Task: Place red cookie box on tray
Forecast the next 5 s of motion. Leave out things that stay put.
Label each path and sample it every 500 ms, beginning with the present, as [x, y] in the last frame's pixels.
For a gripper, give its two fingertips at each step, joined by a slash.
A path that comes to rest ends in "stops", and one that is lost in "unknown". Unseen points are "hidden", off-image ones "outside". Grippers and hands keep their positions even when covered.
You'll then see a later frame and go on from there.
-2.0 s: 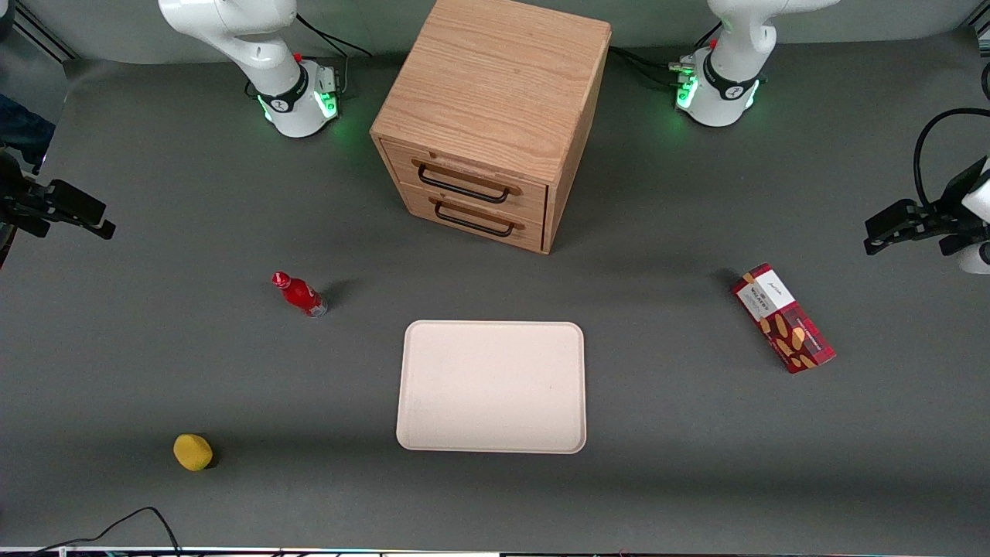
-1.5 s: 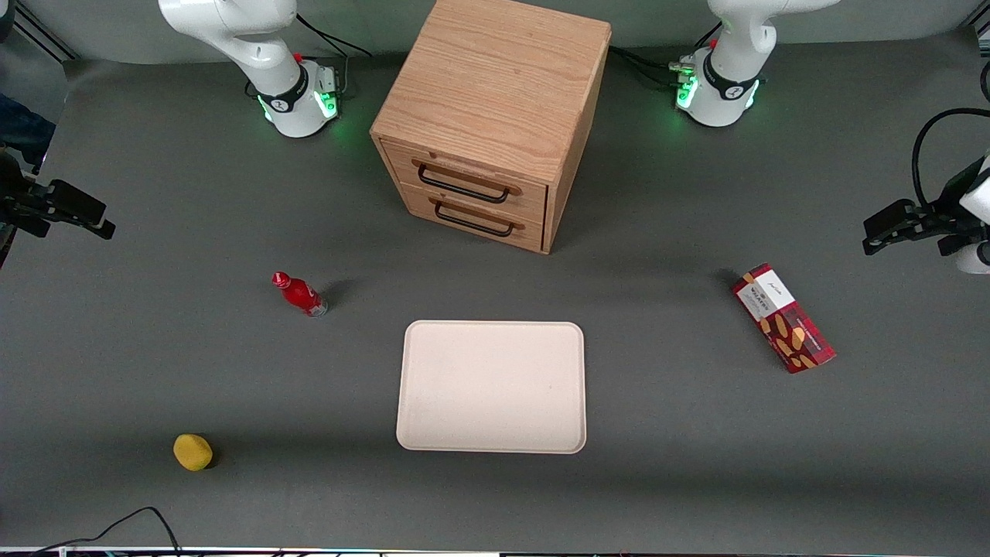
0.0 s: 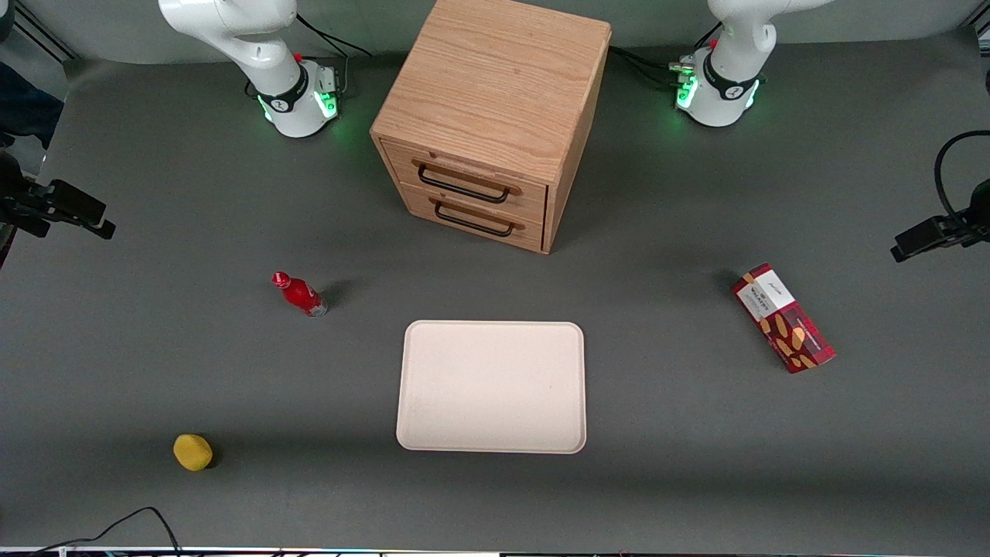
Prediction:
red cookie box: [784, 319] [784, 319] [784, 319] [784, 319] [784, 319] [784, 319] [783, 317] [795, 295] [846, 238] [829, 225] [789, 225]
gripper: [898, 255]/[960, 242] [848, 276]/[900, 260] [799, 296]/[843, 281] [777, 325]/[817, 311] [769, 336]/[806, 322] [770, 336]/[805, 323] [778, 333]/[793, 327] [791, 310]/[806, 304] [839, 257]/[859, 250] [873, 224]/[896, 216] [839, 227]/[862, 218]

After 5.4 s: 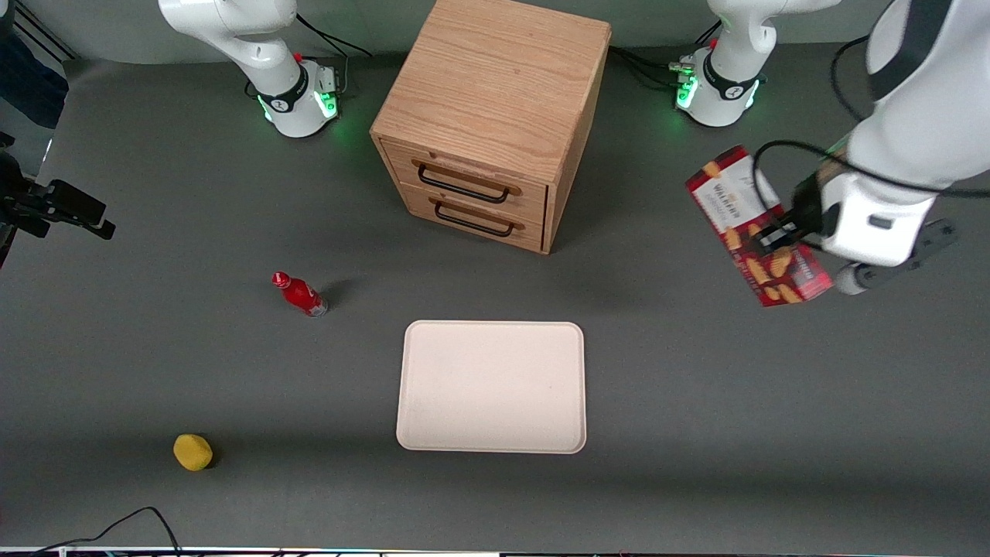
red cookie box: [758, 226] [669, 270] [609, 303] [580, 332] [555, 346] [550, 356] [553, 364] [556, 371] stops
gripper: [758, 251]/[778, 239] [669, 297]/[686, 284] [605, 323]/[621, 311] [578, 352]/[595, 342] [550, 361]/[567, 353] [544, 373]/[560, 367] [537, 370]/[553, 365] [544, 380]/[559, 375] [555, 392]/[571, 388] [545, 393]/[574, 386] [538, 396]/[581, 386]

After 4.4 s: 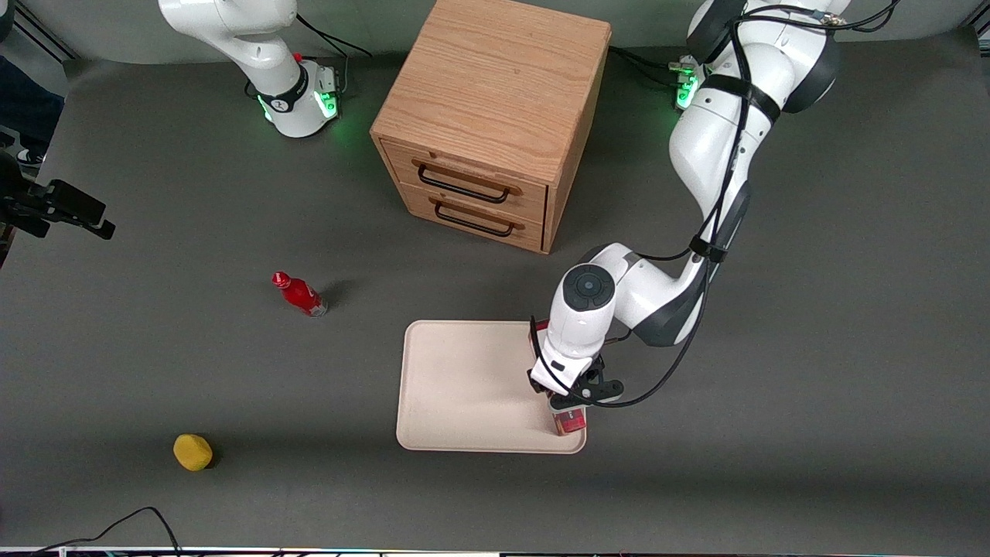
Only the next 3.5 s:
gripper: [548, 392]/[572, 387] [538, 394]/[581, 384] [555, 380]/[602, 370] [622, 317]/[679, 310] [744, 257]/[809, 257] [865, 223]/[936, 227] [883, 207]/[955, 211] [891, 190]/[966, 193]

